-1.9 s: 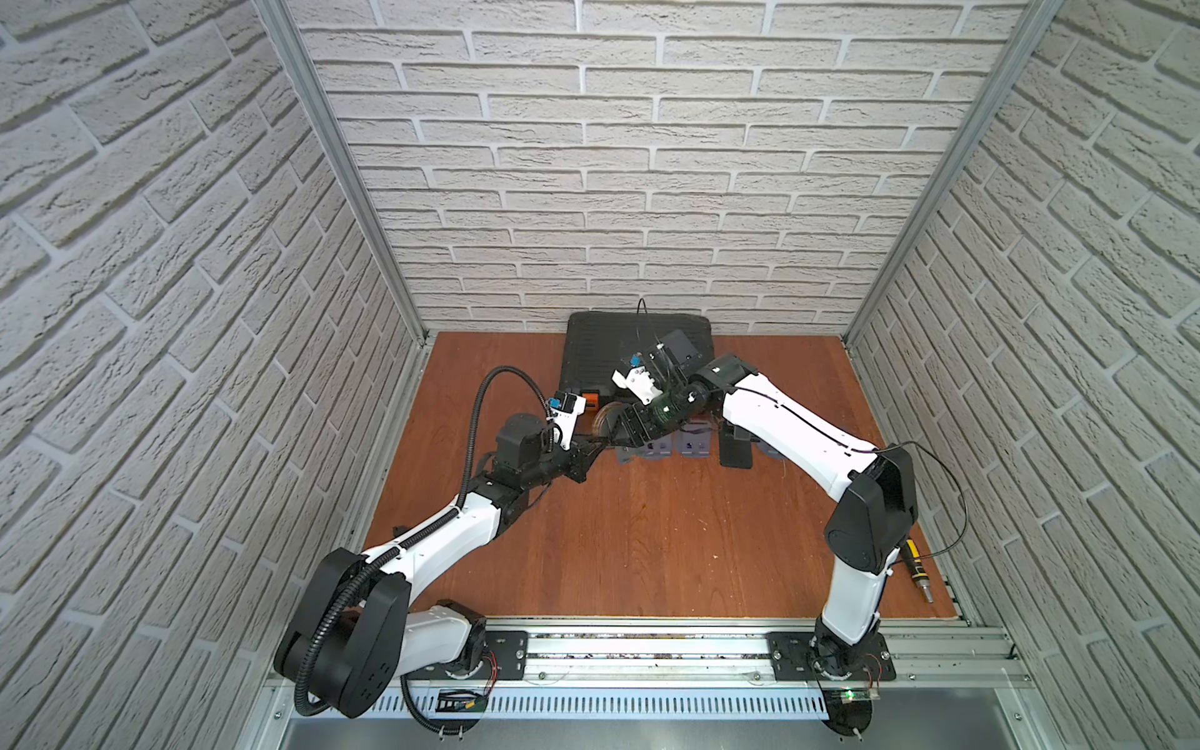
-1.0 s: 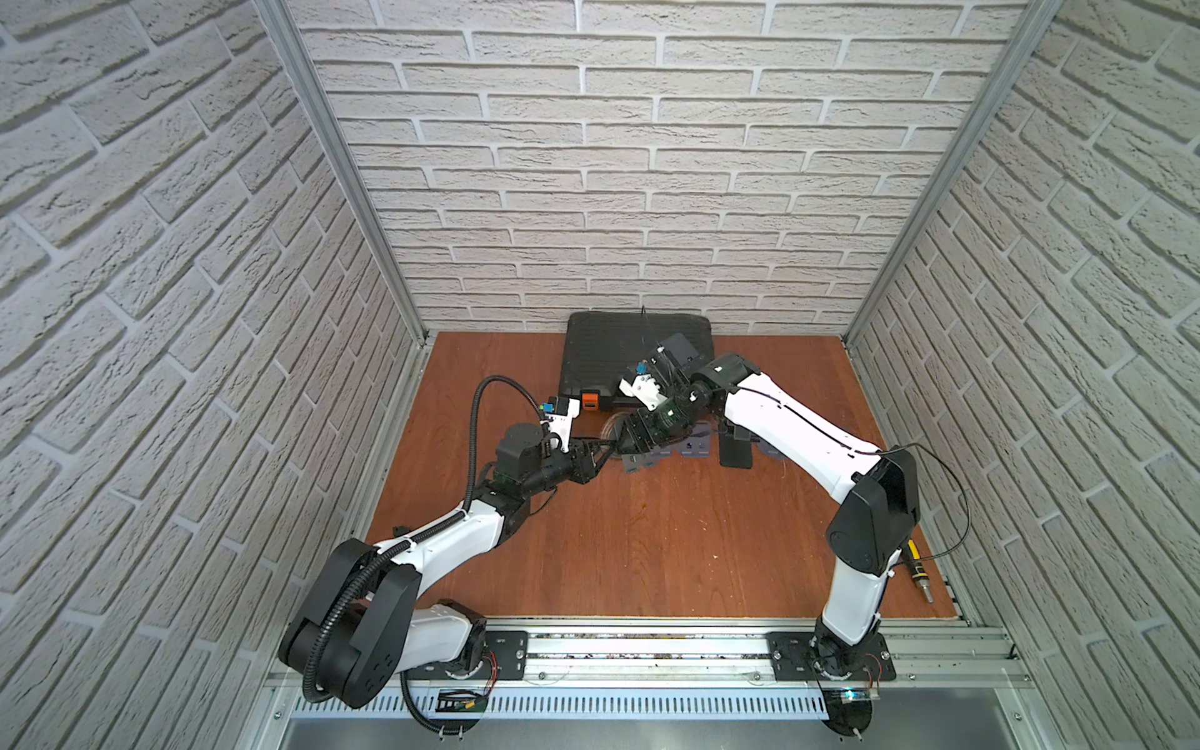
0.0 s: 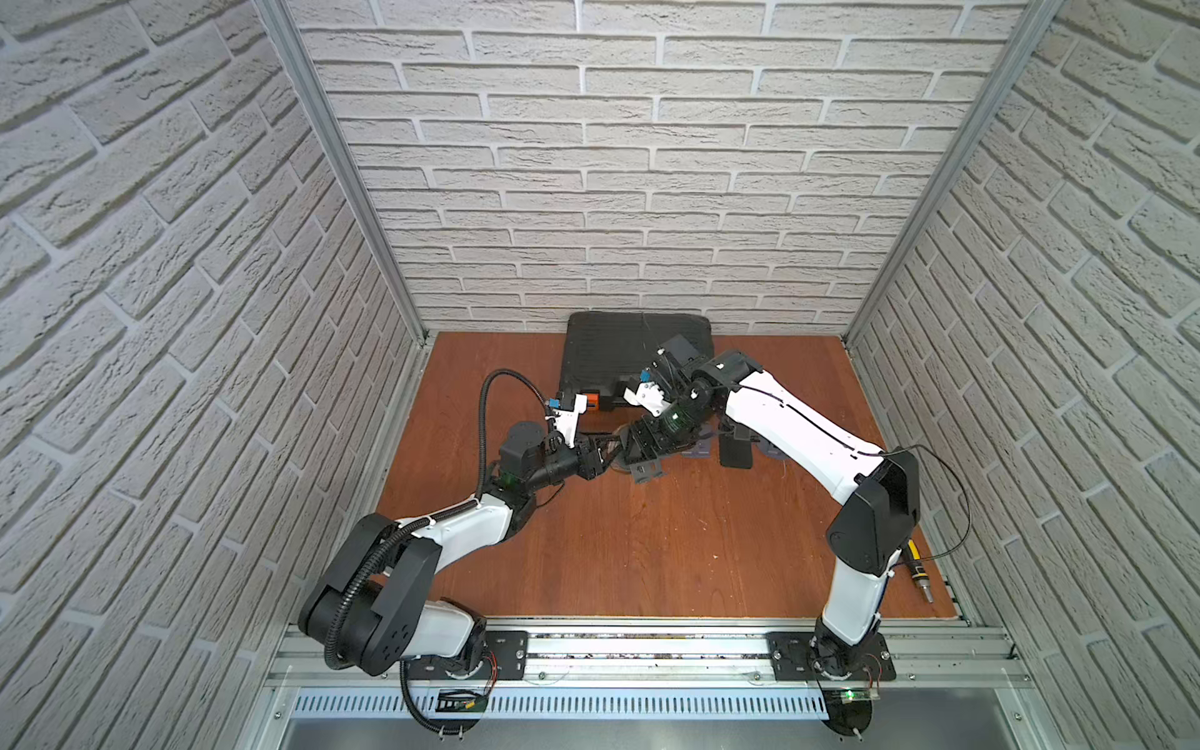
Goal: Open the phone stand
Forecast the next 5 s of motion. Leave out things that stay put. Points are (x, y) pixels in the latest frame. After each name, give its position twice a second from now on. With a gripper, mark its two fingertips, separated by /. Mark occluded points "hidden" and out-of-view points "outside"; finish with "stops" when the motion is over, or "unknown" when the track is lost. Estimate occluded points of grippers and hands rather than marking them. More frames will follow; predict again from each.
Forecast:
grey phone stand: (636, 450) (634, 448) (625, 440) (621, 438) stops
right gripper: (626, 450)/(639, 459) (624, 448)/(637, 457) (617, 440)/(631, 450) (617, 438)/(630, 447) (616, 436)/(629, 446) (615, 434)/(628, 444) (613, 431)/(626, 440) (609, 424)/(622, 433) stops

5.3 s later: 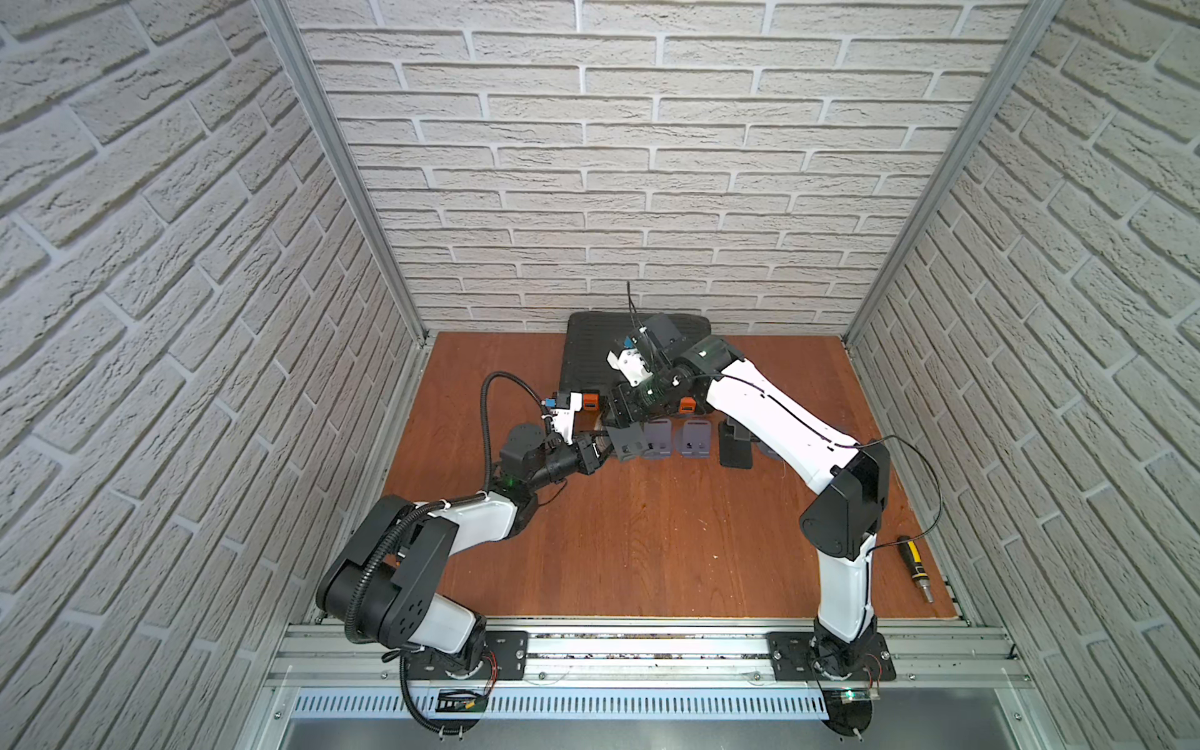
grey phone stand: (617, 431) (615, 427) (612, 425) (610, 423) (602, 422) (596, 422) (593, 422) (593, 424) (596, 422) (594, 412) (594, 411)
left gripper: (609, 433)/(613, 446) (604, 429)/(607, 442) (601, 427)/(605, 440) (599, 423)/(603, 436) (593, 422)/(597, 435) (589, 422)/(594, 433) stops

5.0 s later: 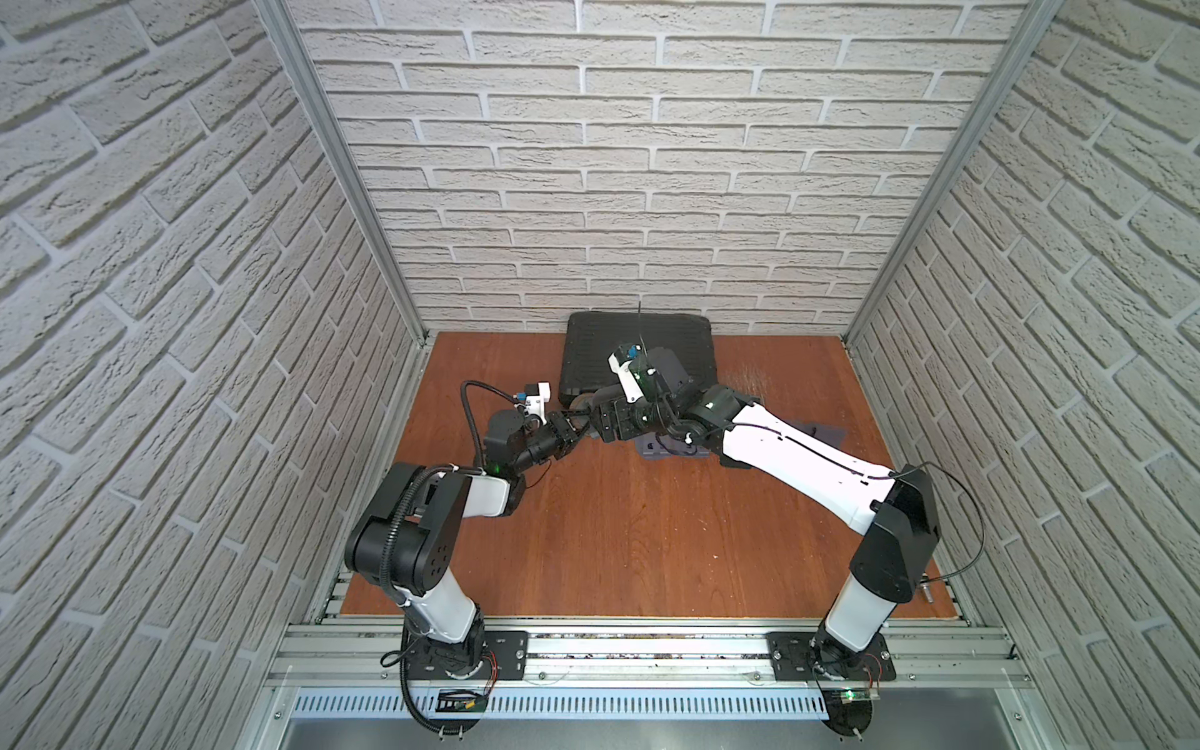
grey phone stand: (594, 411) (593, 411) (591, 411) (591, 413) (594, 423) (605, 436) stops
left gripper: (585, 414)/(589, 426) (585, 414)/(589, 426) (585, 414)/(589, 426) (584, 418)/(588, 429) (572, 424)/(575, 436) (551, 433)/(549, 446) (544, 440)/(540, 456) (540, 442)/(536, 461) (540, 443)/(536, 461) (534, 444)/(533, 461) (500, 440)/(508, 461)
right gripper: (593, 412)/(602, 437) (593, 409)/(602, 431) (591, 409)/(601, 430) (591, 410)/(600, 430) (589, 417)/(600, 436) (594, 429)/(607, 442) (596, 429)/(610, 441) (602, 431)/(619, 442) (602, 431)/(619, 442) (612, 429)/(628, 442) (672, 415)/(686, 435)

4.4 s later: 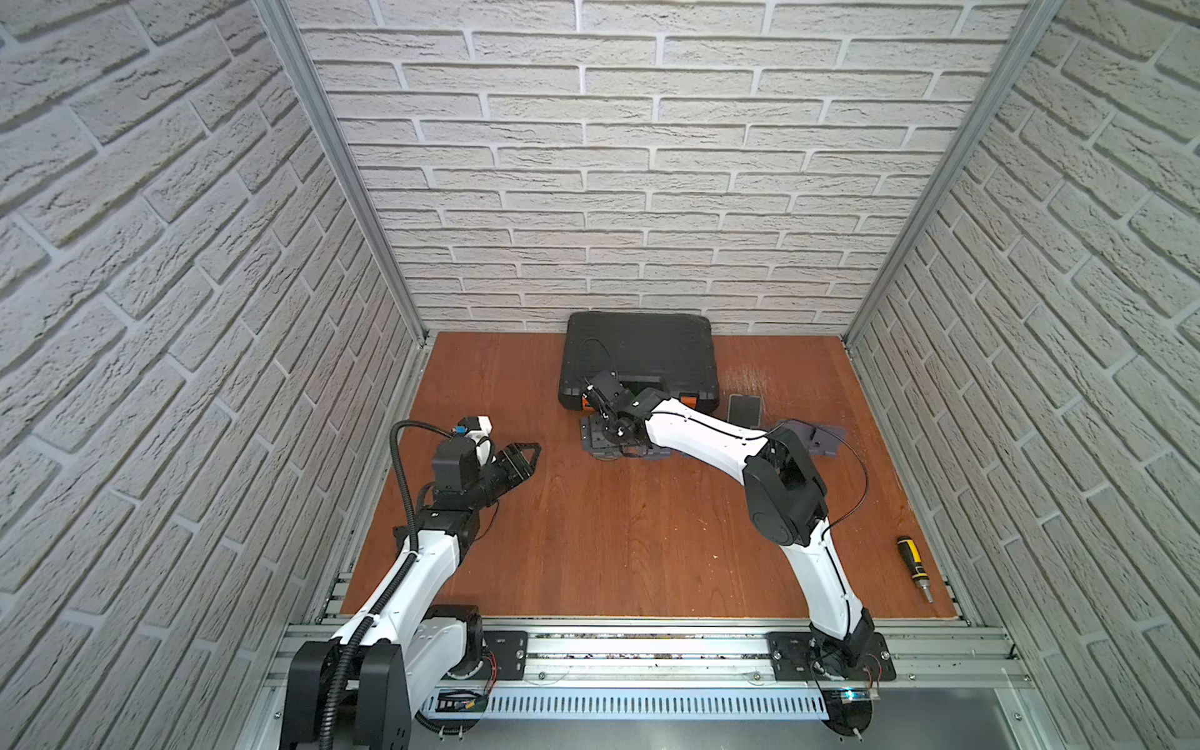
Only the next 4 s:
left gripper: (538, 444)/(536, 461) (505, 440)/(511, 461) (479, 439)/(491, 463) (487, 444)/(494, 469) (495, 441)/(500, 467) stops
right gripper: (604, 431)/(621, 442) (664, 417)/(678, 436) (717, 406)/(727, 432) (743, 418)/(747, 445) (761, 435)/(764, 459) (757, 437)/(759, 459) (750, 437)/(750, 459) stops

